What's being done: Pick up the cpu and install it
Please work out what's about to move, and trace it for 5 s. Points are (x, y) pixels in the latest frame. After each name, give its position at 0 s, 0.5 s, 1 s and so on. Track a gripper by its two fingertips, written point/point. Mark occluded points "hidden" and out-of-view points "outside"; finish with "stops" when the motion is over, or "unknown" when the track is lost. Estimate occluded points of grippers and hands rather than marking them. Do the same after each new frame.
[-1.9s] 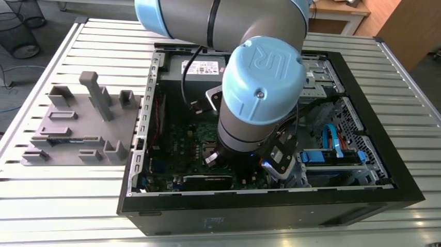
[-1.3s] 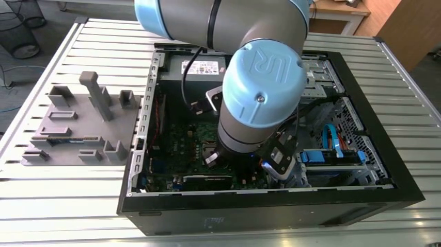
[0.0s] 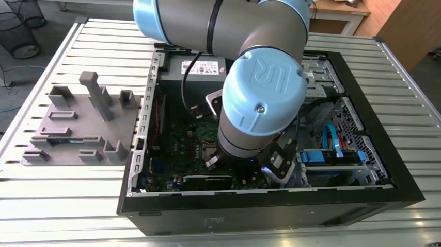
gripper: (233, 163)/(233, 164) (233, 163)/(233, 164) (233, 163)/(233, 163) (234, 160)/(234, 160) (233, 158)/(233, 158) (229, 154)/(229, 154) (224, 150)/(224, 150) (220, 148)/(220, 148) (219, 147)/(219, 147) (220, 144)/(219, 144) (219, 142)/(219, 143)

